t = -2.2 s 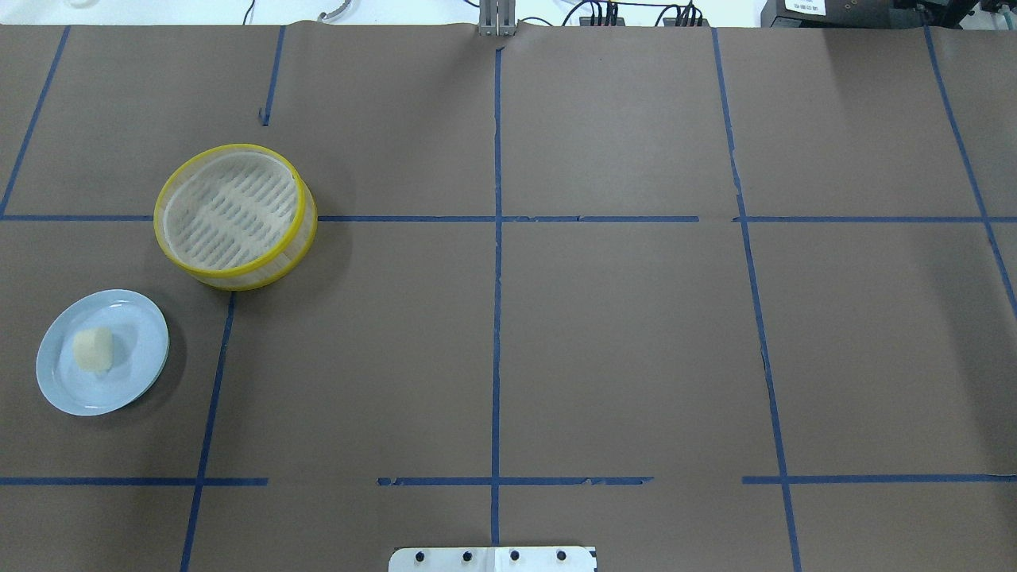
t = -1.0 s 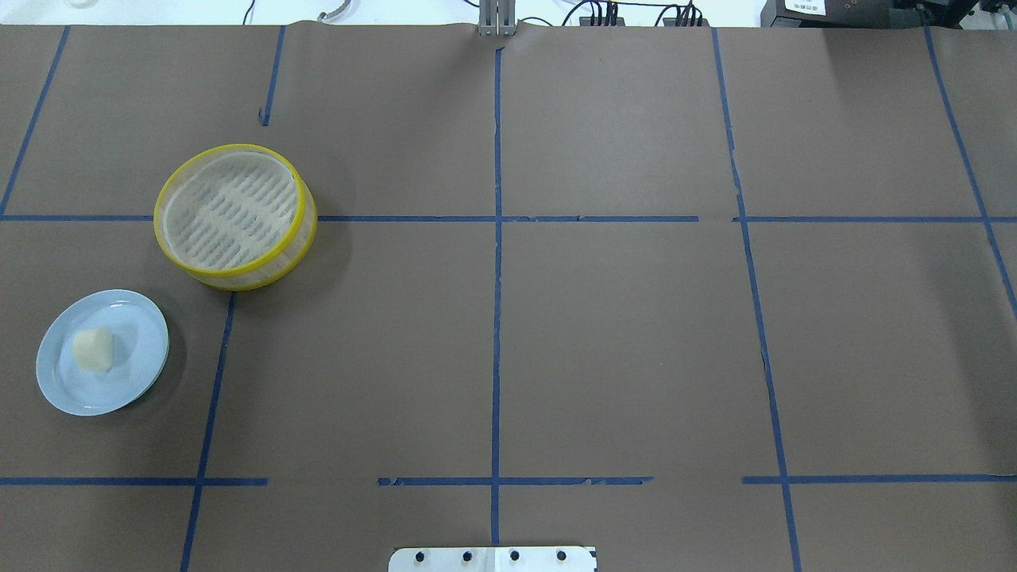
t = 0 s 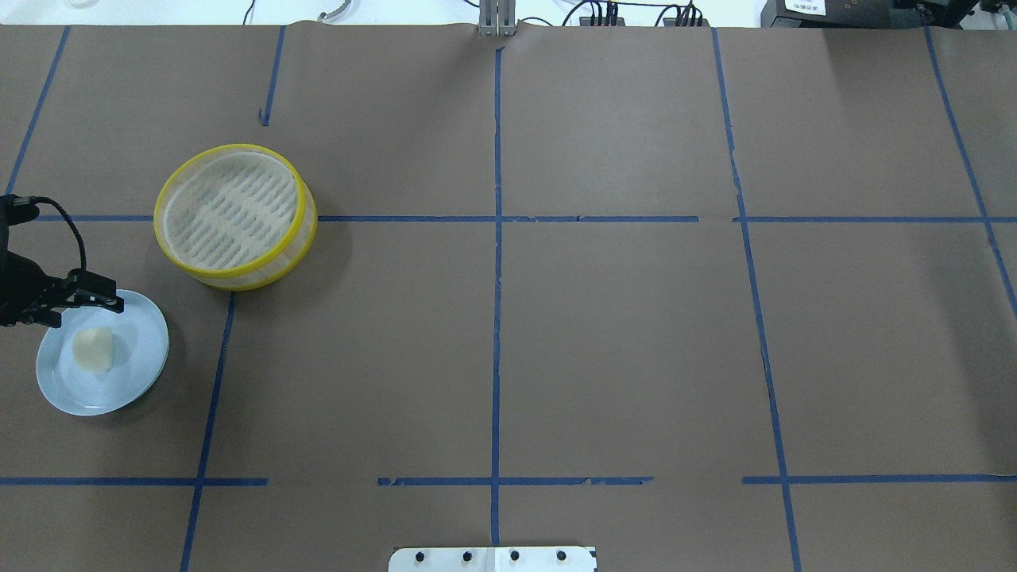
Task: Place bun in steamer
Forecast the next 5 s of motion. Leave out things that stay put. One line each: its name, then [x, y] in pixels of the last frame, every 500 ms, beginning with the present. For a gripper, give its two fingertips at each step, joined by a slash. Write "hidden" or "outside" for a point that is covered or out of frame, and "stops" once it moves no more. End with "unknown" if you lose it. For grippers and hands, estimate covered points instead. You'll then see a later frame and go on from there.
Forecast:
white bun: [94, 350] [94, 350] [94, 350] [96, 350] [100, 350] [108, 341] [150, 275] [192, 217] [218, 206] [227, 215] [233, 218]
robot's left gripper: [58, 319]/[117, 306] [71, 339]/[130, 326] [69, 353]/[126, 341] [77, 357]/[121, 348] [88, 357]/[117, 350] [102, 345]/[127, 340] [143, 291]/[168, 284] [195, 213]/[217, 206] [212, 215]/[233, 209] [217, 222]/[242, 216] [221, 227]/[250, 221]

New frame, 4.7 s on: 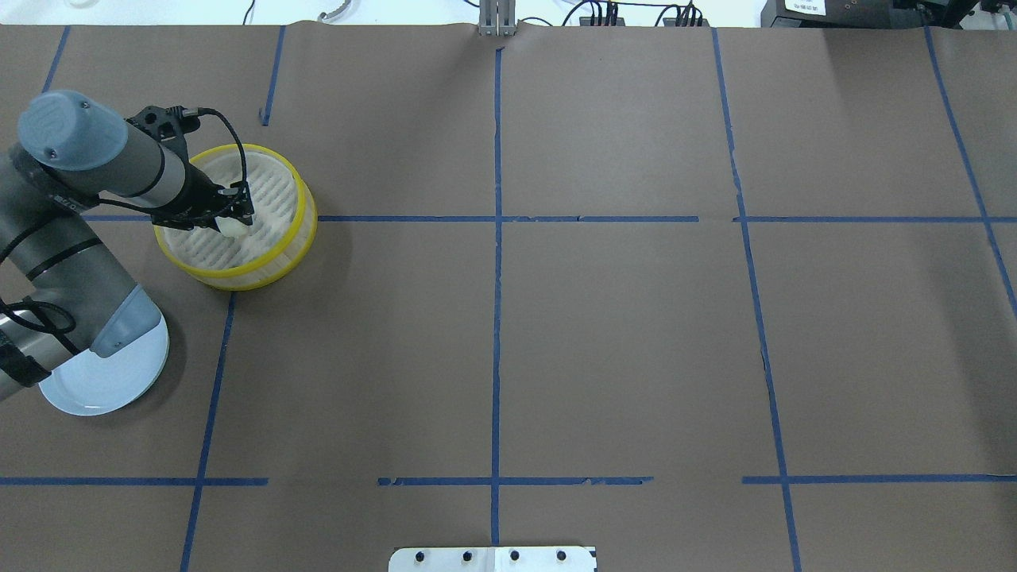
robot's left gripper: [219, 225]/[245, 218] [221, 226]/[252, 220] [178, 192]/[238, 182] outside/[70, 151] outside outside outside outside outside outside outside

